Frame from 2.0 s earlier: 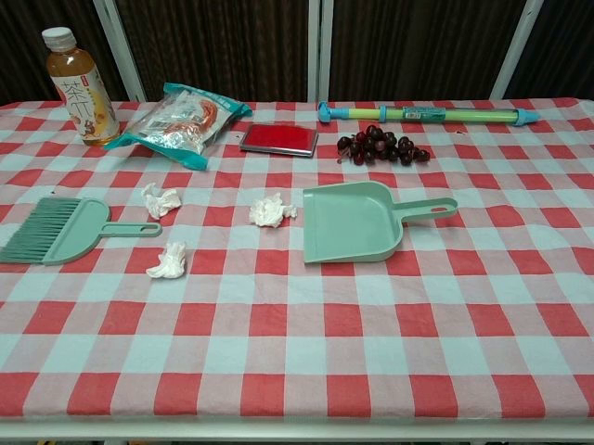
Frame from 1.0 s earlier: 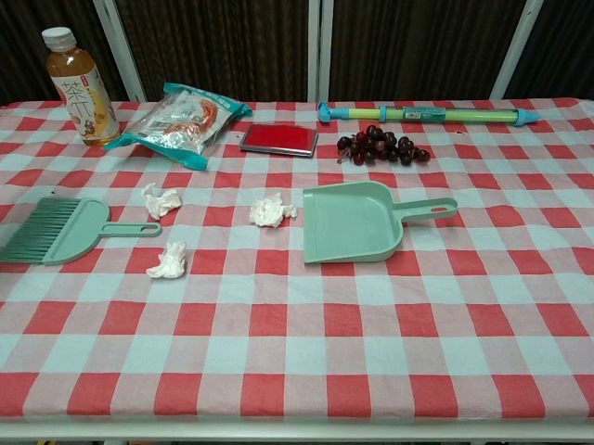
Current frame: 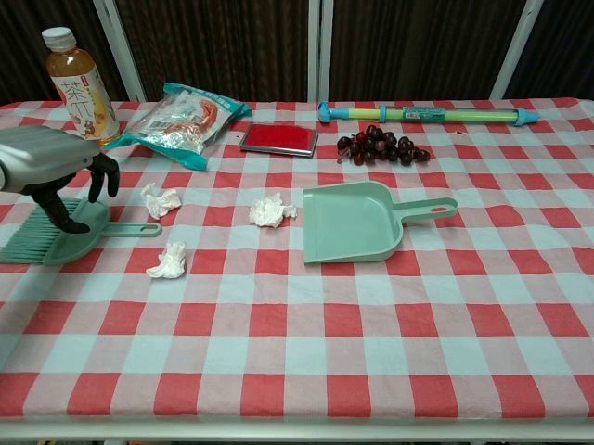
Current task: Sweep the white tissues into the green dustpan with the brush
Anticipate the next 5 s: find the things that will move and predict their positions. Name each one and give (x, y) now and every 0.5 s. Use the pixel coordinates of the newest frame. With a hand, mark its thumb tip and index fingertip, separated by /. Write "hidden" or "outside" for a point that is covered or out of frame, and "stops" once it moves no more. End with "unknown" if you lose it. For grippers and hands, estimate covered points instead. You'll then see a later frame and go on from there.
green hand brush: (69, 231) (69, 231) (69, 231) (68, 232) (67, 235) (62, 229) (54, 207) (42, 193) (32, 201) (32, 207) (32, 207)
left robot hand: (89, 229)/(112, 196) (103, 238)/(125, 208) (113, 244)/(135, 214) (120, 241)/(138, 216) (122, 243)/(133, 224) (118, 232)/(127, 212) (106, 202)/(116, 181) (86, 182)/(95, 157) (75, 190)/(84, 165) (75, 197)/(84, 172) (77, 197)/(85, 173)
right robot hand: outside outside outside outside outside outside outside (554, 170)/(522, 137) (481, 207)/(454, 173) (432, 220)/(410, 196) (426, 218)/(412, 198)

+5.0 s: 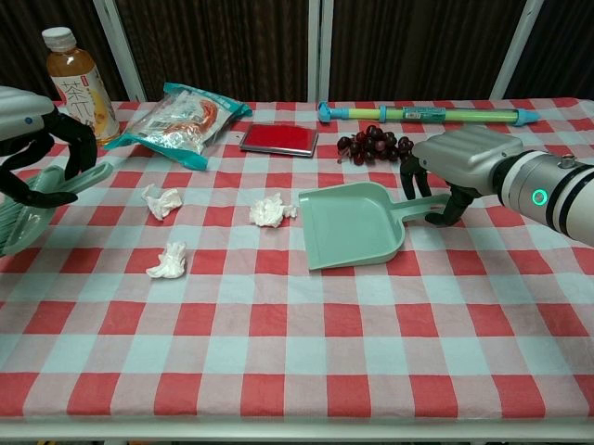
green hand brush: (32, 207) (35, 192) (93, 195) (148, 196) (202, 199) (217, 194) (161, 191) (163, 209) (208, 213) (247, 208) (250, 197)
green dustpan: (362, 223) (353, 212) (341, 220) (330, 224) (322, 226) (316, 226) (315, 234) (308, 240) (299, 239) stops
crumpled white tissue: (162, 202) (162, 202) (162, 202) (166, 202) (216, 210) (235, 217) (216, 229) (215, 231) (223, 232) (259, 230) (309, 225)
crumpled white tissue: (271, 211) (270, 211) (261, 213) (253, 217) (249, 220) (254, 226) (254, 236) (248, 237) (246, 238) (265, 242) (296, 256)
crumpled white tissue: (168, 262) (168, 262) (168, 262) (168, 262) (175, 266) (195, 274) (184, 265) (188, 268) (205, 273) (235, 279) (240, 285)
left robot hand: (77, 197)/(85, 173) (74, 174)/(82, 152) (124, 169)/(129, 148) (179, 170)/(184, 150) (231, 170)/(235, 150) (243, 157)/(247, 135) (183, 156)/(186, 135) (187, 175)/(184, 157) (233, 175)/(228, 158) (272, 166)/(267, 148) (273, 151)/(268, 134)
right robot hand: (426, 218)/(412, 198) (420, 208)/(407, 189) (407, 210)/(393, 192) (396, 215)/(382, 197) (388, 217)/(375, 198) (382, 216)/(368, 198) (381, 218)/(366, 201) (373, 222)/(357, 204) (365, 222)/(350, 204) (363, 223)/(349, 205) (361, 224)/(347, 206)

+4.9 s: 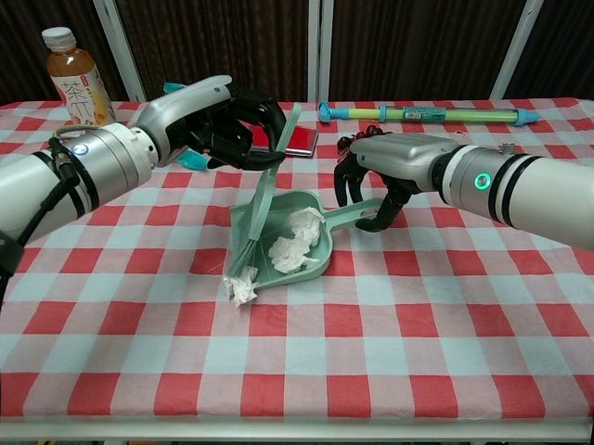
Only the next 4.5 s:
green hand brush: (260, 201) (212, 178) (205, 226) (237, 221) (255, 192) (237, 165) (159, 168) (138, 206) (144, 216) (144, 216)
green dustpan: (291, 237) (315, 245) (296, 255) (280, 248) (291, 234) (302, 228) stops
crumpled white tissue: (305, 224) (324, 227) (306, 235) (292, 231) (302, 220) (313, 217) (318, 218) stops
crumpled white tissue: (291, 255) (317, 260) (299, 270) (281, 265) (292, 247) (303, 240) stops
crumpled white tissue: (241, 286) (233, 282) (231, 284) (242, 270) (262, 251) (276, 240) stops
left robot hand: (284, 157)/(279, 139) (227, 131)/(222, 113) (224, 180)/(216, 162) (254, 168)/(246, 152) (272, 141)/(263, 125) (255, 118)/(246, 102) (188, 134)/(184, 112) (144, 177)/(162, 140) outside outside
right robot hand: (356, 224)/(343, 206) (381, 224)/(365, 208) (364, 233)/(347, 215) (349, 230)/(334, 212) (354, 219)/(341, 200) (369, 214)/(347, 179) (410, 189)/(379, 133) (481, 152)/(450, 83) outside outside

